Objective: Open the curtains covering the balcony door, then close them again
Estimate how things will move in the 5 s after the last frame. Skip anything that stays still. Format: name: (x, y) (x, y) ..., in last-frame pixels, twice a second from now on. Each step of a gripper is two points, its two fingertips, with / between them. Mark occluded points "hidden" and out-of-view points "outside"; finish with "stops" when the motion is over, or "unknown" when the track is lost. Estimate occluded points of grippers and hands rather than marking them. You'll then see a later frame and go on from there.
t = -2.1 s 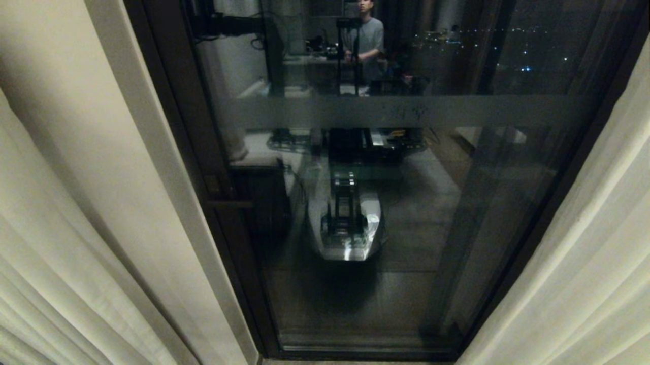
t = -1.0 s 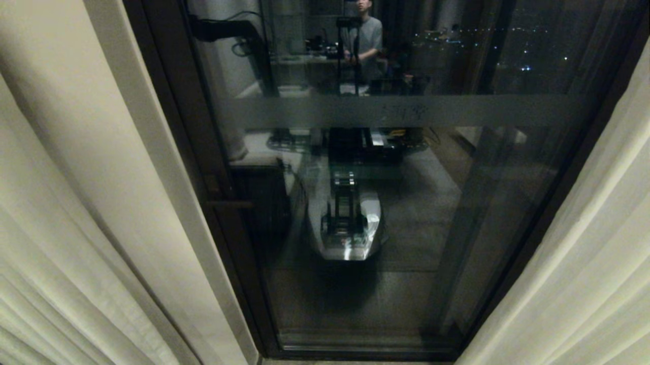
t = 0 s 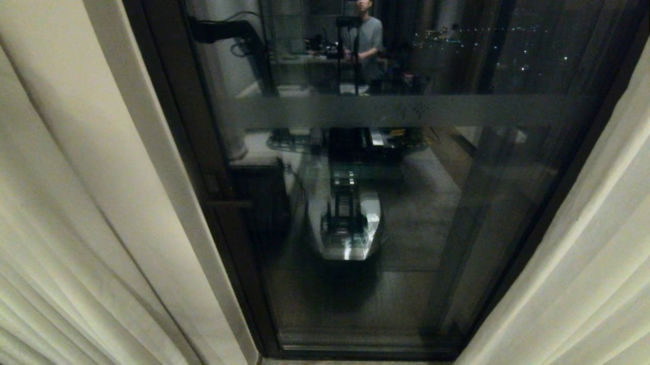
white sheer curtain: (66, 266) (70, 259) (75, 244) (82, 230) (90, 220) (97, 213) (103, 206) (105, 201) (99, 201) (103, 200) (107, 200)
white sheer curtain: (589, 264) (589, 264) (589, 264) (589, 264) (589, 263) (588, 261) (587, 260) (582, 249) (569, 225) (549, 208) (529, 193)
robot's left gripper: outside outside outside outside outside (53, 0)/outside (85, 2)/(88, 2) (80, 5)/(82, 5) (84, 7)/(86, 7) (89, 9)/(91, 8) (96, 8)/(99, 7)

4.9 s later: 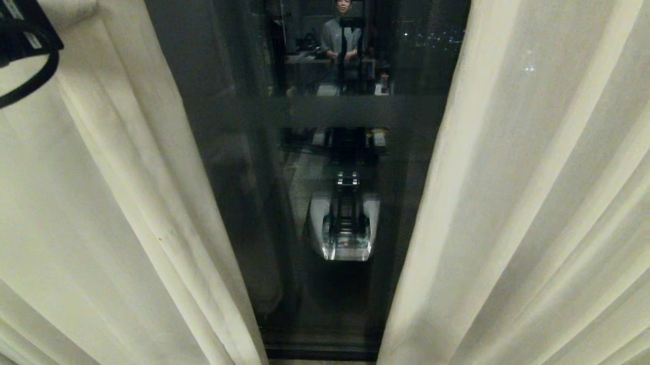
white sheer curtain: (535, 196) (511, 187) (485, 181) (458, 177) (446, 175) (435, 173) (425, 171) (425, 170) (427, 170) (423, 171) (420, 171)
robot's left gripper: (95, 8)/(97, 8) (98, 8)/(101, 7) (103, 6)/(106, 6) (116, 5)/(118, 4) (120, 5)/(123, 4) (121, 6)/(123, 6) (121, 6)/(123, 6) (120, 4)/(123, 4) (115, 7)/(117, 7) (103, 8)/(105, 8) (94, 14)/(112, 9)

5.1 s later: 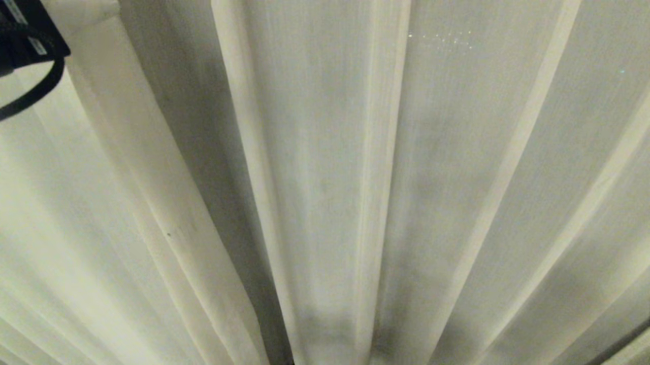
white sheer curtain: (100, 205) (91, 210) (82, 221) (72, 242) (68, 262) (69, 266) (70, 262) (71, 259) (72, 258) (73, 256) (76, 247)
white sheer curtain: (419, 171) (410, 170) (400, 170) (386, 169) (370, 169) (366, 169) (369, 169) (371, 169) (373, 169) (375, 169) (383, 168)
robot's left gripper: (89, 13)/(113, 7) (46, 32)/(101, 20) outside/(42, 94) outside outside outside outside outside stops

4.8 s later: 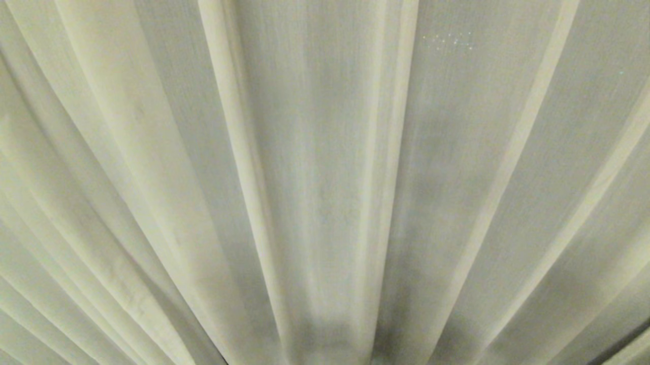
white sheer curtain: (73, 255) (81, 234) (95, 215) (115, 198) (141, 181) (158, 182) (180, 181) (208, 175) (243, 172) (274, 168) (303, 166)
white sheer curtain: (376, 168) (393, 168) (413, 170) (437, 171) (465, 171) (483, 177) (502, 183) (529, 191) (557, 202) (581, 229) (597, 267)
grey heavy curtain: hidden hidden hidden (9, 353) (23, 335) (25, 337) (25, 342) (33, 334) (39, 326) (45, 316) (51, 304)

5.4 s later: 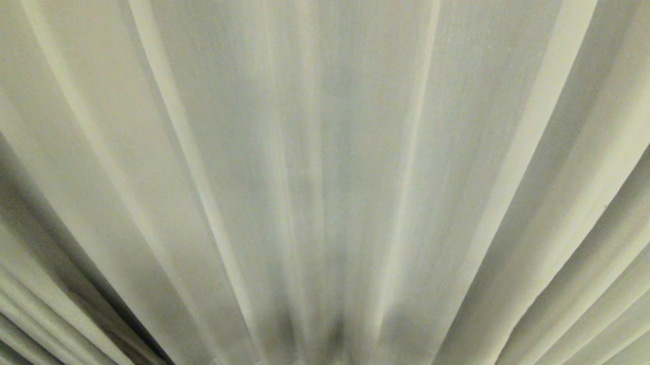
white sheer curtain: (321, 165) (326, 165) (332, 165) stops
white sheer curtain: (603, 292) (605, 298) (607, 304) stops

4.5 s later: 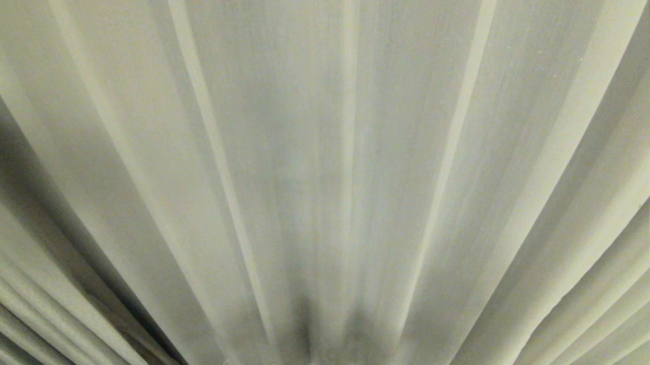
grey heavy curtain: (60, 284) (60, 284) (60, 284) (60, 284) (60, 284) (60, 282) (60, 282) (59, 283) (56, 286) (54, 286) (65, 270)

